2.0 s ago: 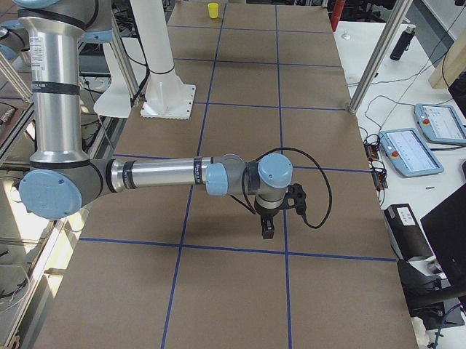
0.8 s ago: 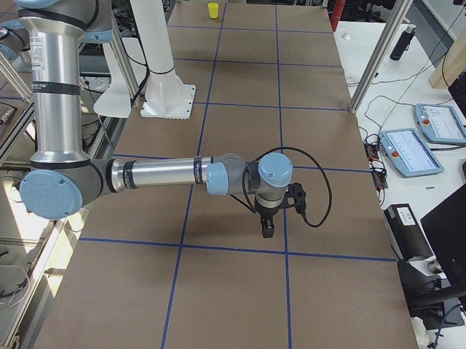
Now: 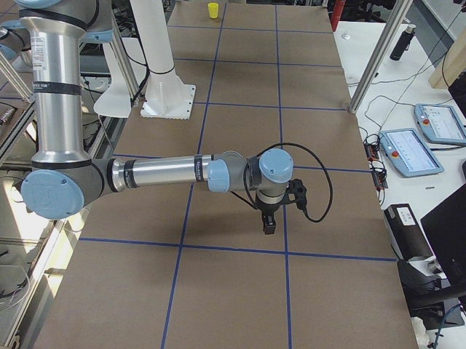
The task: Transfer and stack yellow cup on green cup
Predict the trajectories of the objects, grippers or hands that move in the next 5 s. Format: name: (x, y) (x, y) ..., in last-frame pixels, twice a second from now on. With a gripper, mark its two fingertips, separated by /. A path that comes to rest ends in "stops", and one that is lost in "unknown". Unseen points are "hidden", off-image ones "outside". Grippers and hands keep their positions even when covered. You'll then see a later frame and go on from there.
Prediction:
robot's left gripper: outside outside outside outside/(224, 5) (210, 3)/(221, 7) (209, 12)/(220, 14) (208, 12)/(219, 13) (208, 12)/(219, 13) (207, 10)/(218, 11) (207, 9)/(217, 9) (208, 4)/(216, 5)
robot's right gripper: (263, 204)/(267, 228) (268, 197)/(273, 220) stops

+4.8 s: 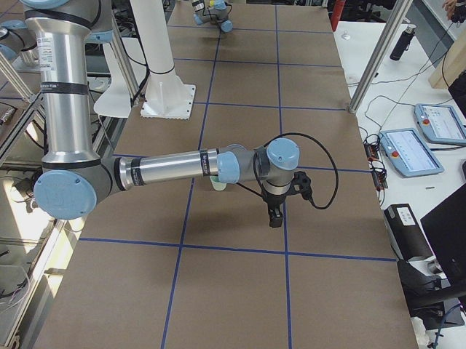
yellow cup: (213, 8) hidden hidden hidden hidden hidden hidden (267, 41) hidden hidden hidden
robot's left gripper: (208, 7)/(217, 8) outside/(218, 0) outside outside outside outside/(287, 1) (284, 14)/(280, 18) (275, 36)/(269, 37) (260, 58)/(253, 57) (246, 72)/(239, 71) (244, 81)/(236, 81)
robot's right gripper: (266, 201)/(272, 224) (266, 199)/(272, 222) (266, 198)/(271, 221) (268, 195)/(274, 218) (271, 189)/(277, 211) (280, 160)/(284, 180) (281, 113)/(283, 130) (270, 91)/(268, 107) (264, 82)/(262, 98) (259, 74)/(256, 91) (255, 71)/(253, 88)

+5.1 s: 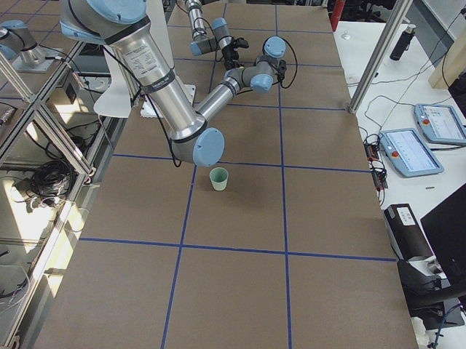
robot's right gripper: (254, 71)/(252, 87) (249, 73)/(247, 88) (246, 76)/(244, 89) (244, 78)/(243, 88) (244, 79)/(243, 88) (244, 81)/(243, 88) (243, 84)/(242, 89) (243, 86)/(243, 87) (243, 86)/(243, 87) (247, 88)/(247, 89) (264, 99)/(264, 100)

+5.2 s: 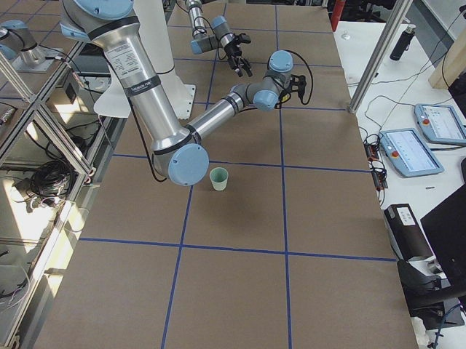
yellow cup: hidden hidden (268, 139) (247, 152) (228, 164) (226, 164) (224, 165) (221, 166) (221, 169) (220, 172) (219, 175)
robot's left gripper: (250, 76)/(240, 76) (251, 62)/(244, 65) (262, 51)/(256, 57) (265, 47)/(260, 54) (266, 47)/(261, 54) (266, 48)/(262, 55) (266, 49)/(262, 56) (266, 49)/(262, 56) (266, 49)/(262, 56) (267, 49)/(262, 56) (271, 43)/(267, 50)
robot's right gripper: (277, 103)/(277, 104) (286, 121)/(286, 122) (270, 144)/(270, 145) (247, 159)/(247, 160) (230, 168)/(230, 169) (225, 173)/(226, 174) (225, 172)/(225, 173) (225, 170)/(225, 171) (225, 173)/(225, 174) (225, 171)/(226, 177) (223, 164)/(225, 182)

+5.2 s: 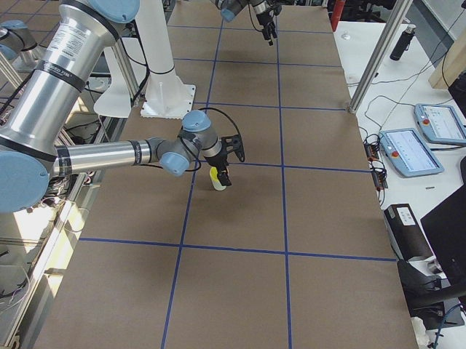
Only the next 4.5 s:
robot's left gripper: (276, 36)/(272, 43) (286, 8)/(281, 18) outside outside outside outside outside stops
robot's right gripper: (229, 167)/(232, 185) (247, 181)/(253, 199) (256, 194)/(263, 216) (254, 201)/(259, 225) (253, 207)/(256, 232) (252, 205)/(253, 230) (251, 204)/(251, 230) (249, 206)/(249, 231) stops

